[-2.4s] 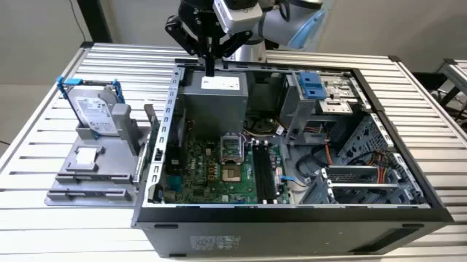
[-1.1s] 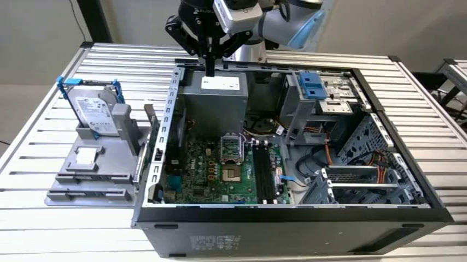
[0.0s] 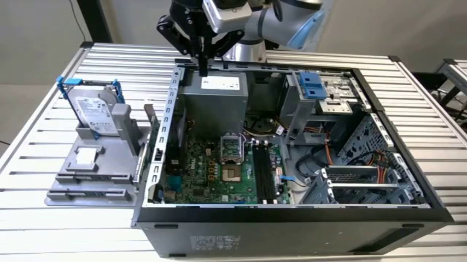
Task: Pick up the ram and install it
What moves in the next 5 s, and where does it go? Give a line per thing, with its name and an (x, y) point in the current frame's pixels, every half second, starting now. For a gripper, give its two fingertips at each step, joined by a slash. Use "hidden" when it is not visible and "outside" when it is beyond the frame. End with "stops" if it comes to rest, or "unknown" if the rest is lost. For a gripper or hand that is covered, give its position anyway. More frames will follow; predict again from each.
gripper: (205, 74)/(205, 74) (200, 73)/(200, 73) (193, 73)/(193, 73) (188, 73)/(188, 73) (183, 73)/(183, 73) (177, 73)/(177, 73) (172, 73)/(172, 73) (166, 72)/(166, 72) (160, 72)/(160, 72) (154, 72)/(154, 72) (147, 72)/(147, 72)

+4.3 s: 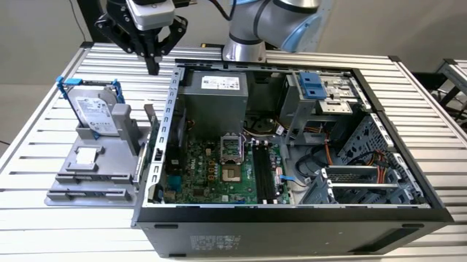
gripper: (156, 72)/(156, 72) (150, 72)/(150, 72) (143, 71)/(143, 71) (136, 71)/(136, 71) (129, 71)/(129, 71) (122, 71)/(122, 71) (115, 70)/(115, 70) (108, 70)/(108, 70) (101, 70)/(101, 70) (94, 70)/(94, 70) (88, 69)/(88, 69)

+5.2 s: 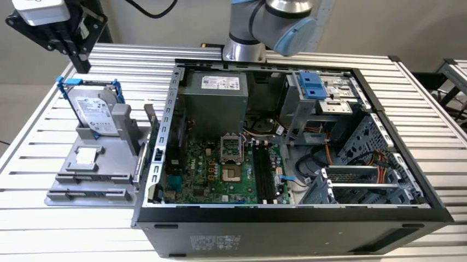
gripper: (86, 69)/(86, 69) (82, 69)/(82, 69) (81, 69)/(81, 69) (81, 69)/(81, 69) (78, 71)/(78, 71) (73, 76)/(73, 76) (70, 80)/(70, 80) (67, 85)/(67, 85) (64, 91)/(64, 91) (60, 97)/(60, 97) (56, 103)/(56, 103)

